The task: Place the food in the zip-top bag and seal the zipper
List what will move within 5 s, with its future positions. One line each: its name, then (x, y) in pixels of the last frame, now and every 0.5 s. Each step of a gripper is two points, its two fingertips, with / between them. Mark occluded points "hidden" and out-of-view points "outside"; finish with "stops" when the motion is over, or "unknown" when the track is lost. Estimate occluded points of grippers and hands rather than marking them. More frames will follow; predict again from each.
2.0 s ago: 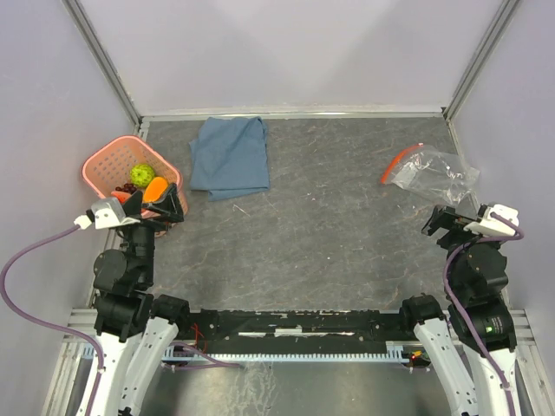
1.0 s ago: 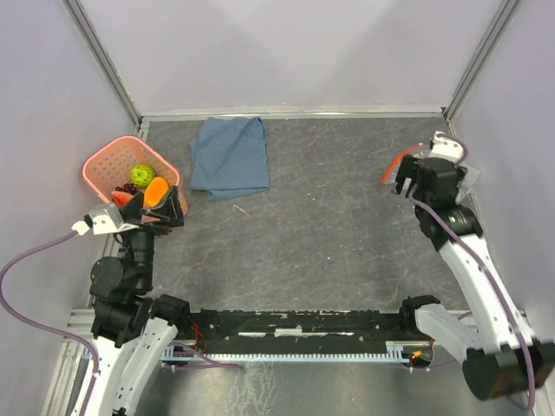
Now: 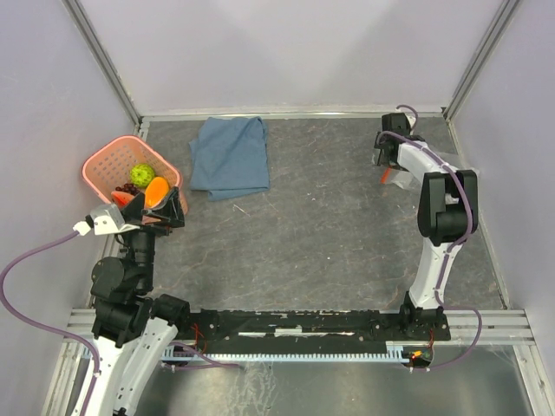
clear zip-top bag with red zipper: (430, 173) (429, 174) (430, 176) (419, 180) (378, 178) (343, 184) (313, 191) (304, 195) stops
robot's left gripper: (144, 191)/(175, 185) (144, 191)/(175, 185) (145, 191)/(175, 185) (156, 188)/(185, 183) (193, 192)/(217, 187) (226, 206)/(244, 198) (246, 207)/(260, 199) (265, 215)/(277, 208) (269, 214)/(282, 207) stops
robot's right gripper: (383, 164)/(405, 168) (386, 176)/(400, 179) (392, 181)/(392, 181) (382, 189)/(382, 189) (346, 189)/(346, 189) (320, 205)/(320, 205) (303, 219)/(303, 219) (297, 225)/(297, 225) stops

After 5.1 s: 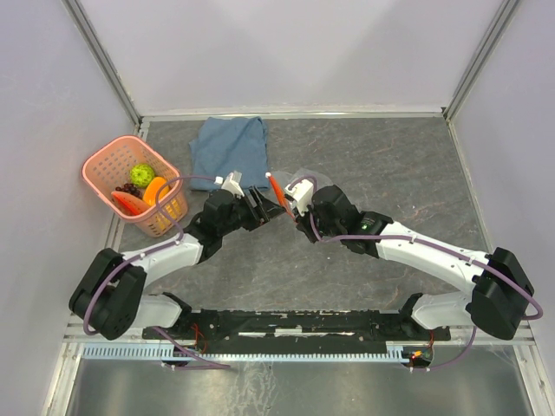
clear zip-top bag with red zipper: (302, 197) (302, 198) (304, 200) (308, 206) (310, 210) (311, 210) (312, 209) (313, 207) (309, 202) (293, 200) (291, 200)
robot's left gripper: (273, 216)/(285, 209) (276, 213)/(287, 207) (286, 211)/(287, 211) (290, 209)/(290, 209) (292, 212)/(292, 212) (292, 212)/(292, 212) (292, 213)/(292, 213) (291, 214)/(291, 214) (283, 212)/(283, 212) (275, 204)/(275, 204) (280, 202)/(280, 202)
robot's right gripper: (297, 226)/(297, 226) (296, 228)/(296, 228) (295, 227)/(295, 227) (296, 222)/(305, 214) (292, 219)/(311, 207) (296, 229)/(313, 217) (303, 227)/(319, 217) (298, 225)/(310, 217) (321, 205)/(321, 205) (331, 194)/(333, 193) (310, 207)/(319, 202)

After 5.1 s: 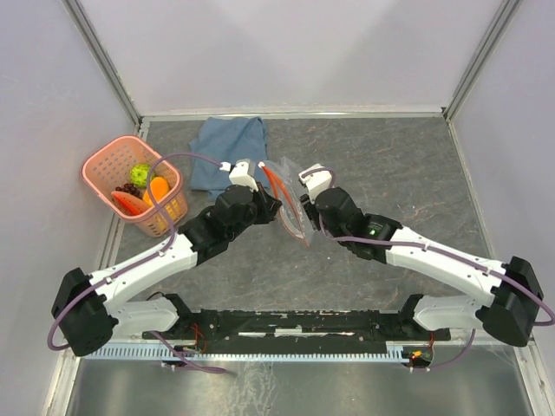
clear zip-top bag with red zipper: (290, 200) (290, 200) (292, 197) (295, 191) (301, 183) (305, 180) (307, 176) stops
robot's left gripper: (280, 202)/(280, 202) (280, 202)/(280, 202) (280, 202)/(280, 202) (276, 203)/(276, 203) (275, 201)/(275, 201) (278, 196)/(292, 195) (237, 178)/(262, 169) (167, 168)/(193, 152) (134, 178)/(159, 162) (114, 191)/(137, 174) (118, 204)/(139, 188)
robot's right gripper: (309, 208)/(319, 202) (289, 216)/(306, 202) (301, 204)/(317, 195) (319, 191)/(319, 191) (338, 178)/(338, 178) (335, 173)/(335, 173) (331, 174)/(331, 174) (335, 177)/(335, 177) stops

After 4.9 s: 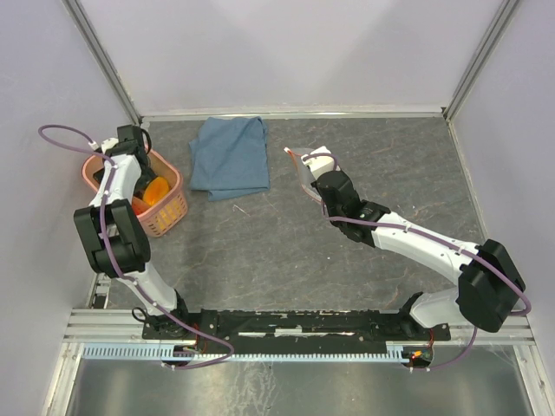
clear zip-top bag with red zipper: (311, 175) (311, 175) (311, 175) (311, 175) (310, 176) (305, 183) (299, 186) (293, 193) (284, 198) (279, 203) (278, 207)
watermelon slice: (131, 205) (133, 205) (145, 202) (153, 198) (161, 189) (191, 181) (231, 182) (257, 177) (266, 173) (266, 178) (267, 188)
pink plastic basket: (134, 185) (134, 185) (143, 185) (146, 186) stops
bumpy green fruit: hidden (145, 174) (153, 173) (156, 173) hidden hidden (155, 177) stops
orange mango: (155, 191) (156, 192) (164, 192) (169, 192) (170, 196) (168, 198) hidden (168, 198) stops
robot's left gripper: (118, 204)/(140, 188) (124, 209)/(144, 192) (138, 208)/(151, 196) (143, 198)/(156, 186) (153, 175)/(167, 162) (192, 157)/(208, 149) (235, 153)/(249, 147) (256, 142)/(269, 136) (269, 140)/(281, 138) (271, 150)/(283, 151) (272, 161)/(285, 163)
robot's right gripper: (334, 179)/(334, 179) (335, 178)/(335, 178) (335, 178)/(335, 178) (336, 178)/(336, 178) (332, 183)/(332, 183) (323, 183)/(323, 183) (312, 188)/(312, 188) (296, 196)/(296, 196) (285, 198)/(285, 198) (283, 203)/(283, 203) (283, 203)/(283, 203)

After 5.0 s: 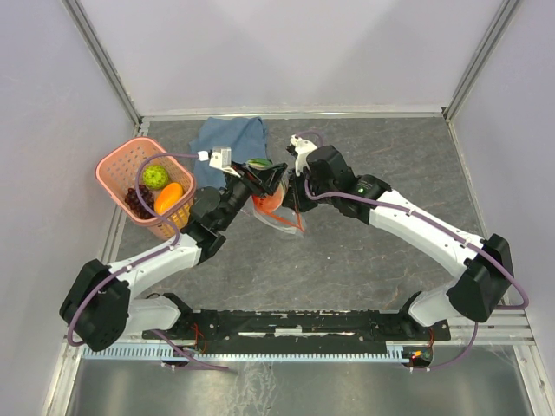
clear zip-top bag with red zipper: (277, 207) (289, 205) (290, 204) (292, 203) (296, 204) (296, 201) (293, 203) (286, 202) (285, 201) (287, 200) (294, 198)
watermelon slice: (267, 186) (270, 209) (275, 208) (280, 206) (286, 207) (281, 208) (284, 206) (287, 205) (286, 202) (284, 205) (279, 214)
robot's left gripper: (272, 160)/(285, 163) (265, 164)/(286, 168) (254, 165)/(277, 162) (244, 191)/(263, 183) (253, 219)/(267, 212) (258, 220)/(270, 213) (270, 206)/(276, 203) (272, 206)/(285, 200) (253, 207)/(269, 199) (263, 214)/(263, 214) (273, 184)/(273, 184)
robot's right gripper: (283, 203)/(283, 203) (285, 199)/(285, 199) (290, 192)/(290, 192) (292, 191)/(292, 191) (293, 191)/(293, 191) (292, 192)/(292, 192) (285, 194)/(285, 194) (282, 194)/(282, 194) (287, 192)/(287, 192) (291, 193)/(291, 193) (320, 194)/(320, 194)

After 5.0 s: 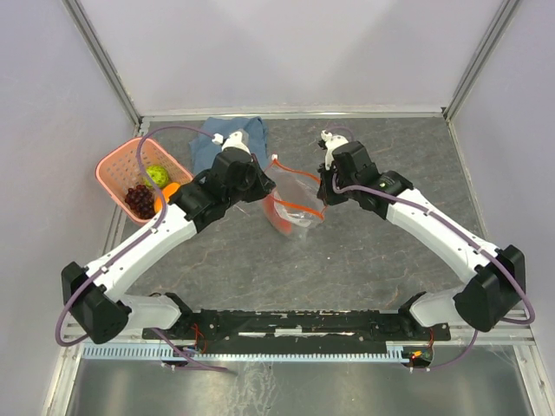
clear zip-top bag with red zipper: (294, 198) (307, 195) (321, 183) (331, 182) (332, 180) stops
watermelon slice: (279, 214) (298, 208) (317, 190) (335, 189) stops
robot's left gripper: (273, 183)/(273, 183) (280, 190)/(280, 190) (294, 174)/(294, 174) (292, 176)/(303, 174) (241, 165)/(261, 159) (162, 181)/(184, 166) (158, 216)/(177, 200) (164, 222)/(183, 206) (166, 218)/(185, 201) (171, 225)/(190, 207) (165, 217)/(189, 206)
robot's right gripper: (319, 194)/(319, 194) (329, 189)/(329, 189) (354, 173)/(354, 173) (353, 172)/(353, 172) (345, 175)/(345, 175) stops

